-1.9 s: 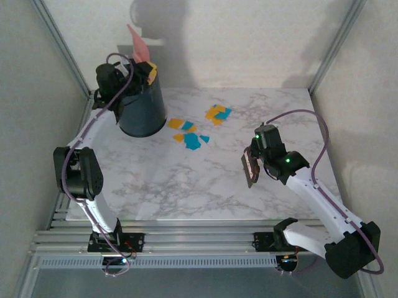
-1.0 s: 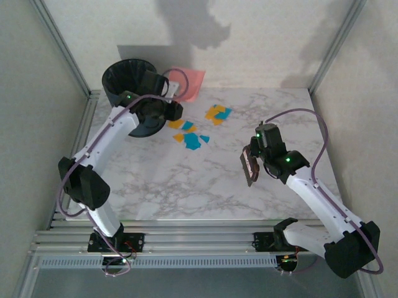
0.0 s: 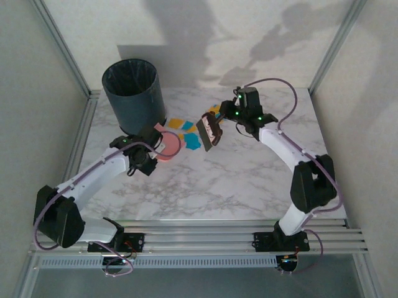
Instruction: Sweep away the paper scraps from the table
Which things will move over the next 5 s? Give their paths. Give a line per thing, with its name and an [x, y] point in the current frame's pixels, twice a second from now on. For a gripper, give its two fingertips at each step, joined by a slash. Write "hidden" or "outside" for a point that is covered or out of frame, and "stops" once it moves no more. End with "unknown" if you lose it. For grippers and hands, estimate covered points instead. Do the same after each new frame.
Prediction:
pink dustpan: [164, 144] [165, 150] [167, 154] [171, 157] [181, 164] [193, 169] [201, 171] [204, 170] stops
brown hand brush: [211, 129] [191, 118] [187, 124] [200, 132] [218, 139] [230, 144] [240, 148] [259, 153] [263, 156] [257, 158] [248, 157]
yellow square paper scrap: [175, 123] [175, 123] [174, 124] [188, 130] [207, 137] [220, 142] stops
small blue paper scrap: [187, 125] hidden hidden hidden hidden hidden hidden [235, 143] [235, 143] [235, 143] hidden
yellow paper scrap: [190, 129] [190, 129] hidden hidden hidden [237, 145] [239, 147] [239, 147] [239, 147] [238, 147] hidden
yellow triangular paper scrap: [178, 137] [178, 137] [178, 138] [190, 145] [210, 152] [223, 157] [225, 160] stops
large blue paper scrap: [192, 141] [192, 141] [192, 141] [203, 147] [222, 154] [234, 159] stops
blue triangular paper scrap: hidden [205, 138] [205, 138] [210, 143] [227, 150] [240, 155] [243, 157] [243, 157] [243, 157] [243, 157] hidden
robot's left gripper: [144, 162]/[149, 166] [142, 168]/[146, 172] [144, 171]/[148, 175] [147, 172]/[151, 176] [156, 177]/[159, 181] [169, 178]/[171, 183] [178, 177]/[180, 181] [181, 176]/[183, 181] stops
robot's right gripper: [223, 107]/[227, 109] [204, 96]/[207, 98] [200, 105]/[204, 107] [216, 113]/[220, 116] [233, 119]/[238, 122] [240, 123]/[245, 125] [245, 122]/[251, 123] [265, 128]/[271, 129] [264, 133]/[271, 133] [252, 136]/[258, 136] [241, 136]/[246, 135]

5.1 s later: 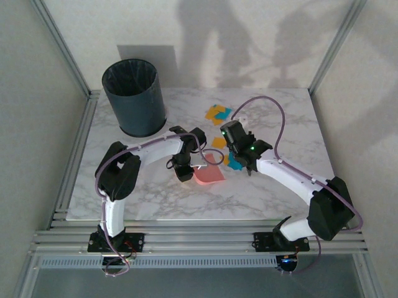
pink dustpan: [206, 170] [207, 170] [207, 169] [207, 169] [197, 164] [193, 162] [193, 162] stops
brown hand brush: [246, 156] [237, 156] [226, 158] [225, 155] [236, 149] [243, 137] [239, 133] [231, 133] [218, 136] [213, 141] [210, 150]
yellow square paper scrap: [219, 142] [214, 140] [212, 138] [212, 138] [212, 138] [212, 138] [212, 138] [212, 138] [203, 139] [198, 143] [195, 151]
small blue paper scrap: hidden hidden hidden hidden [224, 138] [224, 138] [224, 138] [223, 138] [212, 140] [204, 146] [201, 155]
yellow paper scrap: hidden hidden hidden hidden [221, 142] [221, 142] [221, 142] [221, 142] [211, 144] [203, 150] [204, 160]
yellow triangular paper scrap: [225, 160] [219, 160] [210, 165] [207, 167] [194, 163] [190, 161] stops
large blue paper scrap: [234, 161] [227, 163] [216, 165] [212, 167] [200, 162] [196, 160] [196, 160] [197, 158] [197, 158] [197, 157] [193, 161]
blue triangular paper scrap: hidden hidden [219, 161] [215, 163] [203, 160] [199, 158] [198, 158] [199, 156] [200, 156] [200, 156] [196, 159]
robot's left gripper: [183, 175]/[185, 179] [184, 175]/[185, 179] [184, 175]/[186, 179] [184, 175]/[186, 179] [173, 173]/[175, 176] [169, 170]/[172, 174] [170, 170]/[172, 174] [170, 169]/[173, 173] stops
robot's right gripper: [238, 136]/[244, 135] [231, 136]/[237, 135] [222, 137]/[228, 136] [222, 136]/[228, 135] [240, 128]/[246, 128] [241, 114]/[247, 114] [235, 109]/[240, 109] [220, 113]/[225, 111] [207, 118]/[212, 116] [202, 125]/[207, 122] [202, 132]/[207, 129]

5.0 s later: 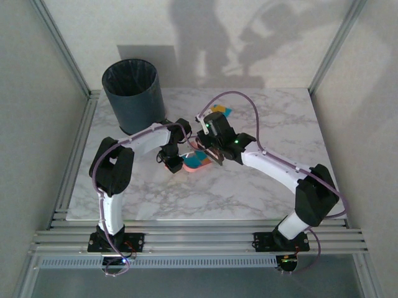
pink dustpan: [194, 159] [194, 158] [194, 158] [194, 158] [194, 158] [195, 157] [200, 140] [197, 119] [191, 97] [185, 75] [163, 61]
brown hand brush: [210, 150] [220, 150] [216, 151] [210, 151] [211, 152] [228, 151] [244, 154] stops
yellow square paper scrap: [195, 151] [195, 151] [195, 151] [195, 151] [194, 153] [195, 152] [200, 133] [196, 111] [190, 88] [185, 65] [161, 52]
small blue paper scrap: [201, 155] [201, 155] [201, 155] [200, 155] [200, 155] [200, 155] [205, 135] [200, 113] [192, 90] [185, 67] [162, 54]
yellow paper scrap: [204, 160] [204, 160] [204, 160] [203, 160] [202, 159] [203, 158] [209, 139] [204, 115] [197, 90] [190, 65] [166, 50]
yellow triangular paper scrap: [188, 160] [188, 160] [188, 160] [188, 160] [188, 160] [188, 159] [194, 143] [189, 122] [183, 99] [177, 76] [157, 62]
large blue paper scrap: [193, 161] [193, 161] [193, 161] [193, 161] [193, 161] [193, 160] [199, 142] [195, 121] [189, 99] [183, 77] [162, 63]
blue triangular paper scrap: [196, 159] [196, 159] [196, 159] [196, 159] [196, 159] [197, 158] [202, 140] [199, 119] [194, 96] [188, 74] [167, 59]
robot's left gripper: [171, 167]/[174, 171] [171, 167]/[174, 171] [171, 167]/[174, 171] [171, 167]/[174, 171] [171, 168]/[174, 171] [173, 167]/[176, 170] [180, 156]/[183, 159] [189, 132]/[193, 134] [184, 115]/[188, 116] [175, 100]/[179, 101] [162, 89]/[166, 88]
robot's right gripper: [202, 132]/[207, 129] [213, 128]/[218, 127] [211, 129]/[216, 128] [205, 130]/[211, 129] [210, 129]/[216, 129] [232, 130]/[238, 130] [254, 133]/[260, 135] stops

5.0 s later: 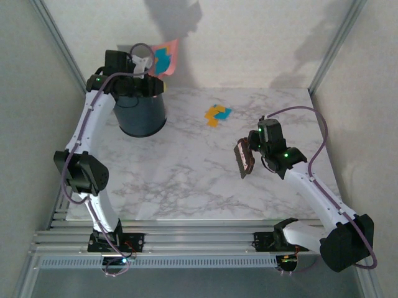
pink dustpan: [163, 61] [154, 55] [152, 52] [149, 54] [146, 54] [143, 54] [139, 54] [135, 54] [133, 56] [137, 53] [153, 74]
yellow square paper scrap: [161, 52] [152, 45] [147, 45] [144, 51] hidden hidden hidden hidden hidden hidden hidden
small blue paper scrap: [162, 54] [150, 48] [148, 49] [146, 54] hidden hidden hidden hidden hidden hidden hidden
yellow paper scrap: [166, 50] [154, 44] [152, 41] hidden hidden hidden hidden hidden hidden hidden hidden
yellow triangular paper scrap: [157, 62] [147, 57] [146, 55] hidden hidden hidden hidden hidden hidden hidden hidden
large blue paper scrap: [162, 63] [151, 56] [147, 56] [144, 61] hidden hidden hidden hidden hidden hidden hidden
blue triangular paper scrap: [167, 59] [154, 52] [149, 52] [147, 58] hidden hidden hidden hidden hidden hidden hidden
robot's left gripper: [162, 88]/[166, 88] [158, 82]/[160, 80] [159, 77]/[160, 74] [160, 80]/[161, 77] [158, 78]/[159, 74] [158, 75]/[157, 71] [155, 72]/[154, 68] [152, 71]/[151, 67] [152, 72]/[150, 68] [154, 74]/[154, 70] [164, 74]/[168, 72]

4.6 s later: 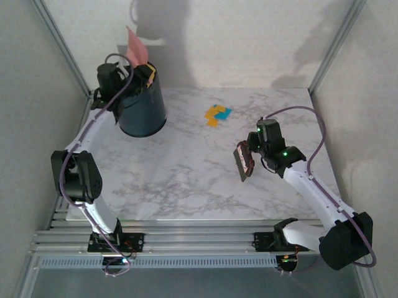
pink dustpan: [137, 52] [157, 79] [176, 107] [188, 131] [188, 151] [189, 153] [190, 156] [192, 159] [195, 162] [198, 165] [200, 167]
brown hand brush: [245, 160] [246, 156] [247, 152] [243, 140] [231, 116] [227, 114] [224, 112] [226, 116] [235, 131] [241, 145] [235, 144]
blue angular paper scrap: [223, 113] [223, 113] [223, 113] [223, 113] [223, 113] [223, 113] [224, 113] [228, 120] [238, 134] [245, 149] [243, 151]
long yellow paper scrap: [211, 113] [211, 113] [211, 113] [211, 113] [211, 113] [212, 113] [212, 114] [216, 120] [224, 134] [229, 149] [228, 151]
yellow paper scrap: [213, 122] [213, 122] [213, 122] [213, 122] [213, 122] [213, 123] [213, 123] [217, 129] [225, 144] [230, 160] [230, 162]
robot's left gripper: [154, 74]/[155, 70] [168, 79]/[173, 78] [178, 120]/[183, 122] [166, 152]/[171, 155] [167, 162]/[170, 166] [167, 164]/[170, 168] [168, 168]/[171, 172] [169, 170]/[172, 173] [171, 174]/[174, 177] [174, 175]/[177, 179] [175, 176]/[178, 180]
robot's right gripper: [252, 137]/[258, 138] [253, 137]/[258, 138] [254, 134]/[260, 135] [254, 120]/[259, 121] [246, 98]/[250, 100] [238, 88]/[241, 91] [235, 90]/[239, 94] [245, 101]/[248, 105] [256, 120]/[259, 124] [261, 133]/[264, 137] [253, 129]/[257, 132]

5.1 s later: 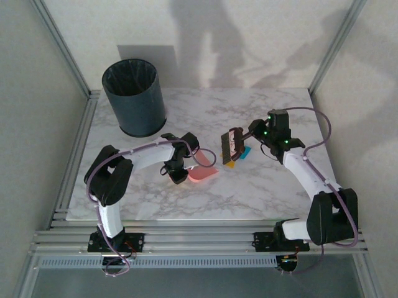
pink dustpan: [200, 167] [202, 168] [205, 168] stops
brown hand brush: [234, 144] [246, 144] [257, 145] [264, 145] [254, 146] [245, 148] [240, 152] [239, 154] [240, 150] [236, 145] [232, 147]
blue angular paper scrap: [243, 151] [242, 151] [242, 151] [241, 151] [239, 151] [232, 153] [224, 155] [220, 156] stops
small yellow paper scrap: hidden hidden hidden [238, 146] [236, 146] [229, 147] [223, 153] [220, 157] stops
long yellow paper scrap: [228, 151] [228, 151] [228, 151] [228, 151] [226, 151] [219, 152] [215, 155] [213, 158] stops
robot's left gripper: [176, 176]/[179, 180] [178, 176]/[180, 181] [182, 174]/[184, 179] [183, 175]/[185, 180] [184, 175]/[186, 180] [185, 175]/[187, 179] [185, 175]/[187, 179] [185, 175]/[187, 179] [185, 175]/[187, 179] [181, 175]/[183, 179] [181, 175]/[183, 179]
robot's right gripper: [252, 126]/[256, 129] [262, 120]/[267, 122] [272, 120]/[278, 121] [266, 120]/[272, 121] [252, 123]/[258, 123] [242, 125]/[248, 125] [234, 129]/[240, 128] [235, 132]/[241, 131] [235, 127]/[241, 126] [230, 123]/[236, 122] [226, 127]/[231, 126]

